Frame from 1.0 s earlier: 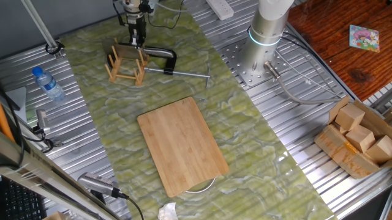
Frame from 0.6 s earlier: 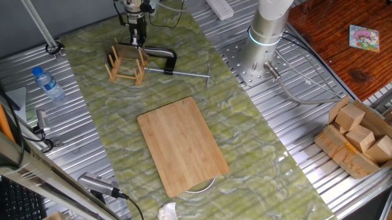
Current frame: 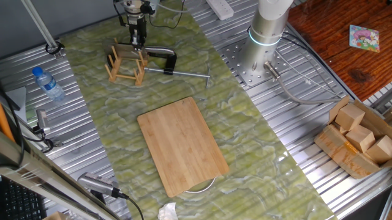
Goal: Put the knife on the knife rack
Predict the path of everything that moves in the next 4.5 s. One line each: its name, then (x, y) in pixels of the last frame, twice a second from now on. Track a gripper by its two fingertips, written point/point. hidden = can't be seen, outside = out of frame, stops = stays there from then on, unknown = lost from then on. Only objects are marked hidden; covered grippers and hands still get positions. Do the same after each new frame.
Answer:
gripper: (144, 50)/(143, 52) (143, 50)/(143, 51) (143, 48)/(143, 49) (143, 50)/(143, 50) (143, 50)/(143, 51) (143, 48)/(142, 51) (143, 44)/(142, 47) (140, 46)/(140, 46) (136, 50)/(136, 50) (135, 60)/(135, 60)

